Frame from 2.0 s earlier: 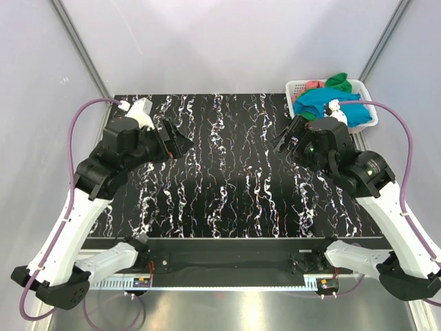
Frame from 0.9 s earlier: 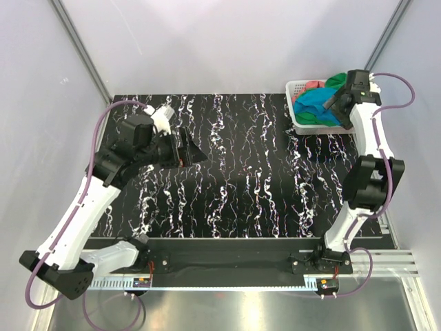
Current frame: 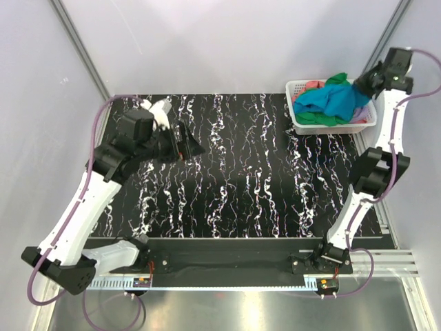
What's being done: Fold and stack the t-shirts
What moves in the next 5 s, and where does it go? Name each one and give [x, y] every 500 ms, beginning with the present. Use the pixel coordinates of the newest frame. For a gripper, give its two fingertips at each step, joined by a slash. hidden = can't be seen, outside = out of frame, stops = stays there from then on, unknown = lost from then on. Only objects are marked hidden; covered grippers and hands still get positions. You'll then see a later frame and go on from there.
blue t-shirt: [332, 101] [277, 123] [245, 195] [239, 211] [239, 211] [239, 211] [239, 211] [233, 208] [225, 201] [224, 192] [222, 187]
robot's left gripper: [183, 154]/[204, 150] [179, 130]/[201, 122] [174, 172]/[195, 165] [198, 200]/[217, 197] [221, 207]/[236, 210] [225, 206]/[235, 209] [227, 209]/[227, 209] [189, 186]/[189, 186] [181, 169]/[181, 169] [182, 152]/[182, 152] [177, 149]/[177, 149]
robot's right gripper: [353, 85]/[353, 85] [263, 97]/[263, 97] [276, 177]/[276, 177] [279, 170]/[291, 176] [280, 181]/[292, 186] [283, 186]/[295, 191] [283, 187]/[295, 192] [284, 189]/[296, 194] [281, 188]/[296, 195] [284, 189]/[294, 194] [282, 201]/[294, 208]

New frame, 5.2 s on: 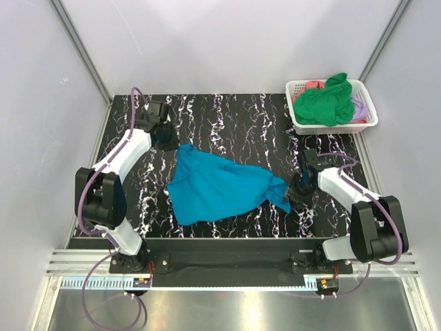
blue t-shirt: [220, 185] [221, 170] [229, 132] [230, 154] [231, 143] [231, 157] [216, 122] [219, 117] [219, 145] [218, 157] [218, 157]
robot's left gripper: [178, 147]/[178, 147] [174, 123]/[174, 123] [151, 94]/[151, 94] [156, 135]/[156, 135] [142, 108]/[142, 108] [139, 110]/[139, 110] [135, 68]/[135, 68] [154, 130]/[154, 130] [181, 197]/[184, 196] [163, 146]/[176, 139] [155, 148]/[168, 142]
robot's right gripper: [283, 203]/[291, 208] [296, 158]/[296, 158] [328, 133]/[328, 133] [320, 160]/[320, 160] [340, 104]/[340, 104] [347, 109]/[347, 109] [300, 71]/[300, 71] [303, 112]/[303, 112] [294, 165]/[300, 168] [272, 137]/[282, 141] [241, 118]/[249, 121]

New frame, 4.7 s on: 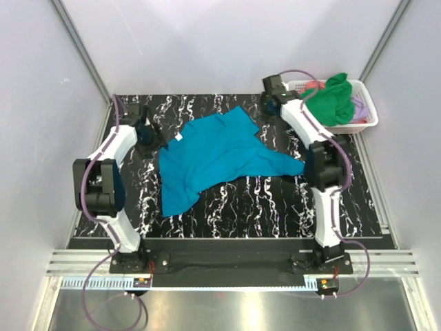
blue t-shirt: [218, 157] [218, 157] [218, 157] [218, 157] [218, 157] [216, 159] [215, 165] [215, 167] stops
robot's left gripper: [153, 156]/[167, 149] [155, 153]/[168, 146] [164, 147]/[176, 141] [160, 147]/[170, 142] [158, 159]/[165, 155] [150, 170]/[157, 166] [146, 181]/[154, 176] [152, 133]/[163, 128] [179, 134]/[191, 132] [187, 141]/[192, 140] [192, 142]/[192, 142]
robot's right gripper: [256, 120]/[265, 123] [236, 121]/[243, 123] [231, 119]/[237, 120] [231, 120]/[234, 121] [229, 122]/[233, 123] [232, 118]/[232, 118] [231, 111]/[231, 111] [226, 129]/[226, 129] [227, 149]/[227, 149] [227, 145]/[230, 145] [229, 144]/[231, 144]

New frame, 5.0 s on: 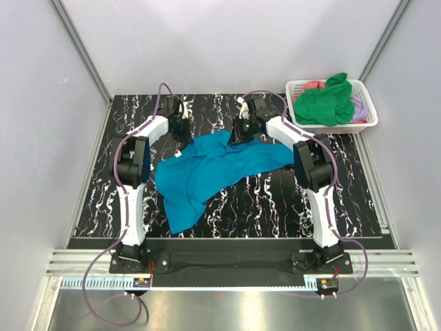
blue t-shirt: [216, 169] [216, 169] [216, 169] [216, 169] [216, 173] [215, 185] [216, 192] stops
robot's left gripper: [192, 142]/[192, 142] [192, 143]/[192, 143] [192, 143]/[192, 143] [192, 143]/[192, 143] [162, 148]/[162, 148] [148, 164]/[148, 164] [155, 131]/[167, 126] [174, 133]/[185, 130] [174, 133]/[185, 130] [175, 135]/[186, 132] [169, 140]/[180, 138]
robot's right gripper: [229, 144]/[232, 144] [229, 142]/[234, 141] [226, 144]/[231, 143] [232, 152]/[232, 152] [252, 148]/[252, 148] [291, 207]/[291, 207] [288, 161]/[298, 164] [284, 144]/[290, 146] [272, 150]/[277, 151] [277, 151]/[277, 151] [275, 139]/[275, 139]

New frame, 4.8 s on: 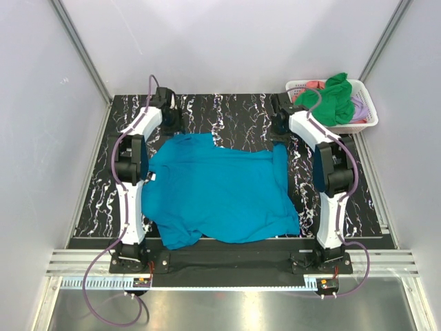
blue t-shirt: [216, 192] [216, 192] [216, 192] [216, 192] [215, 171] [225, 104] [214, 134] [209, 175] [214, 152] [217, 139] [211, 120]
robot's left gripper: [173, 135]/[184, 133] [169, 136]/[180, 134] [171, 137]/[179, 135] [175, 137]/[176, 137] [158, 95]/[158, 95] [79, 53]/[79, 53] [64, 80]/[64, 80] [119, 97]/[119, 97] [148, 96]/[148, 96] [156, 82]/[156, 82] [139, 87]/[139, 87]
robot's right gripper: [276, 144]/[276, 144] [274, 141]/[274, 141] [275, 141]/[275, 141] [275, 141]/[275, 141] [290, 104]/[290, 104] [354, 68]/[354, 68] [374, 93]/[374, 93] [318, 109]/[318, 109] [287, 96]/[287, 96] [292, 81]/[292, 81] [299, 84]/[299, 84]

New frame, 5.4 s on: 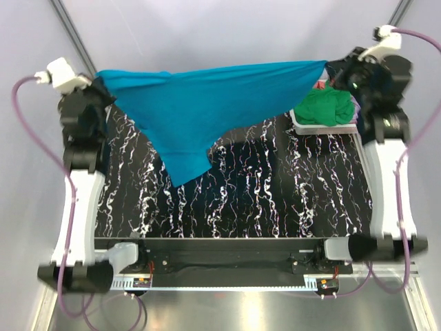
blue t-shirt: [205, 105] [205, 130] [209, 149] [210, 138] [209, 133] [209, 139] stops
robot's left gripper: [98, 77]/[98, 77] [59, 99]/[59, 99] [110, 89]/[110, 89] [140, 92]/[140, 92] [145, 98]/[145, 98] [150, 121]/[150, 121] [148, 124]/[148, 124] [140, 132]/[146, 129] [144, 147]/[152, 142] [156, 179]/[166, 171] [166, 179]/[168, 178]
robot's right gripper: [328, 63]/[328, 63] [342, 82]/[342, 82] [310, 78]/[310, 78] [288, 92]/[288, 92] [288, 87]/[288, 87] [286, 110]/[286, 110] [287, 115]/[287, 115] [291, 120]/[294, 121] [270, 132]/[271, 132] [278, 149]/[280, 149] [280, 158]/[281, 158]

